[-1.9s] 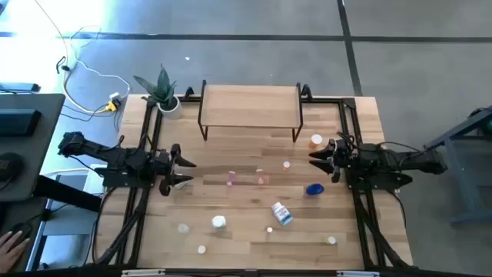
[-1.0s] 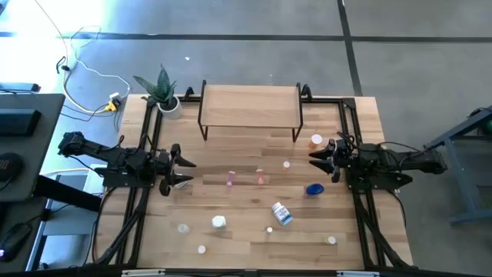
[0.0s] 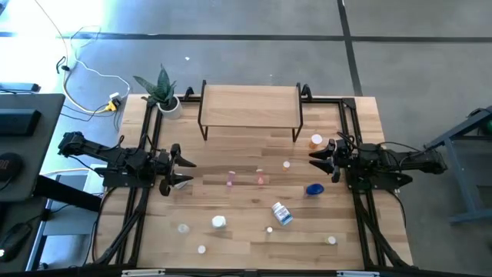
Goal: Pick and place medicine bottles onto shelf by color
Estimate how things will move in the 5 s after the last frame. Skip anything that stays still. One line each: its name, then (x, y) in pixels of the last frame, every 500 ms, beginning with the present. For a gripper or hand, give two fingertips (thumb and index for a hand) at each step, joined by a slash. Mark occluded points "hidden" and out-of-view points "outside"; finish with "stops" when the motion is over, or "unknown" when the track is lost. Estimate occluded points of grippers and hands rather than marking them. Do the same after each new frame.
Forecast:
robot's left gripper: (196, 168)/(194, 179) (196, 167)/(194, 178) (196, 157)/(195, 165) (195, 152)/(194, 160) (188, 152)/(187, 164) (187, 166)/(185, 180) (179, 169)/(179, 182) (179, 171)/(181, 184) (175, 172)/(179, 183) (175, 172)/(179, 182) (176, 176)/(178, 184)

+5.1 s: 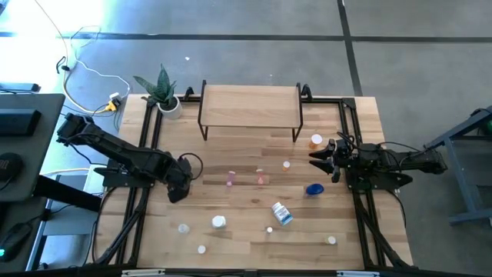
white square medicine bottle: hidden (204, 168) (207, 144) (209, 113) (212, 82) (214, 90) hidden hidden hidden hidden hidden
robot's left gripper: (176, 178)/(179, 185) (194, 168)/(197, 175) (202, 123)/(206, 129) (195, 76)/(200, 83) (205, 66)/(209, 74) (210, 86)/(213, 93) (212, 88)/(215, 96) (211, 90)/(213, 98) (210, 88)/(213, 97) (211, 86)/(214, 96) (213, 85)/(215, 95)

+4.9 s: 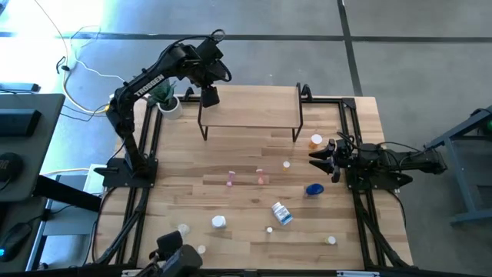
robot's left gripper: (212, 84)/(215, 94) (220, 96)/(222, 108) (231, 137)/(232, 149) (248, 184)/(250, 196) (251, 212)/(254, 224) (242, 218)/(246, 231) (234, 205)/(238, 216) (228, 179)/(231, 191) (218, 164)/(221, 176) (224, 172)/(225, 183) (229, 175)/(231, 185)
robot's right gripper: (308, 161)/(308, 155) (308, 161)/(308, 155) (308, 161)/(308, 155) (308, 161)/(308, 155) (309, 161)/(308, 155) (312, 155)/(311, 149) (318, 150)/(317, 143) (311, 150)/(312, 142) (307, 144)/(309, 137) (311, 142)/(314, 135) (303, 147)/(307, 141)

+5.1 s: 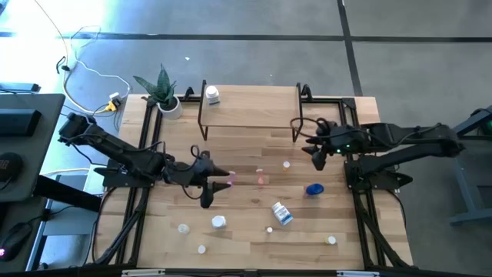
robot's left gripper: (230, 175)/(231, 185) (232, 168)/(234, 178) (233, 166)/(234, 177) (233, 166)/(234, 177) (232, 166)/(233, 177) (232, 166)/(233, 177) (232, 166)/(233, 177) (233, 162)/(235, 172) (234, 152)/(236, 161) (232, 136)/(235, 145) (230, 129)/(234, 137)
robot's right gripper: (301, 149)/(305, 142) (293, 159)/(295, 151) (288, 165)/(291, 157) (284, 164)/(287, 157) (284, 167)/(287, 160) (285, 167)/(287, 162) (285, 169)/(287, 166) (275, 159)/(277, 155) (270, 133)/(273, 129) (281, 95)/(284, 91) (295, 75)/(299, 72)

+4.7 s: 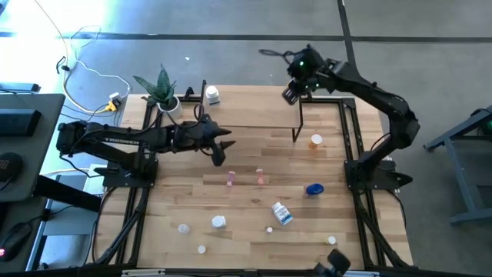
small orange pill bottle: hidden hidden (296, 78) hidden hidden hidden hidden (292, 98) (292, 98) (292, 98) hidden
robot's left gripper: (231, 132)/(235, 141) (229, 127)/(234, 135) (227, 129)/(232, 137) (227, 129)/(232, 137) (227, 129)/(232, 137) (227, 129)/(232, 137) (227, 133)/(231, 140) (222, 144)/(225, 152) (206, 169)/(208, 177) (194, 194)/(194, 204) (178, 211)/(179, 222)
robot's right gripper: (290, 85)/(293, 82) (296, 67)/(299, 64) (295, 79)/(299, 75) (292, 92)/(295, 89) (292, 97)/(295, 94) (291, 97)/(295, 92) (289, 95)/(295, 89) (288, 86)/(294, 80) (289, 87)/(295, 81) (286, 91)/(292, 85) (281, 99)/(287, 93)

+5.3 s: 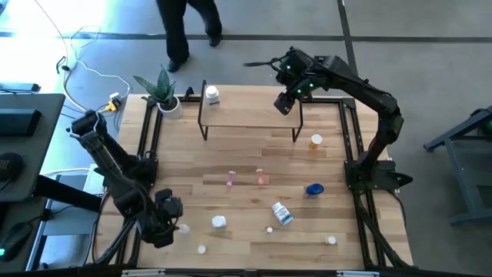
hand on the left: outside outside outside (168, 1)/(171, 4) (151, 2)/(154, 6) (154, 25)/(156, 29) (132, 8)/(136, 11) (137, 13)/(140, 16) (133, 7)/(137, 10) (132, 6)/(136, 9) (139, 14)/(143, 18)
hand on the right: outside outside outside (175, 2)/(171, 8) (170, 16)/(166, 27) (160, 19)/(162, 26) (159, 15)/(158, 24) (155, 14)/(153, 23) (158, 15)/(160, 24) (162, 16)/(165, 26) (162, 17)/(164, 28)
robot's left gripper: (179, 217)/(179, 228) (183, 220)/(184, 231) (184, 223)/(185, 234) (185, 235)/(179, 245) (187, 239)/(178, 245) (188, 240)/(178, 243) (191, 237)/(181, 241) (192, 232)/(187, 237) (193, 212)/(192, 219) (204, 177)/(206, 184) (220, 141)/(224, 148)
robot's right gripper: (279, 103)/(284, 96) (278, 104)/(284, 97) (278, 104)/(284, 97) (278, 104)/(284, 97) (278, 104)/(284, 98) (278, 104)/(284, 98) (278, 104)/(284, 98) (277, 107)/(283, 100) (276, 111)/(281, 104) (270, 116)/(275, 110) (255, 113)/(258, 106)

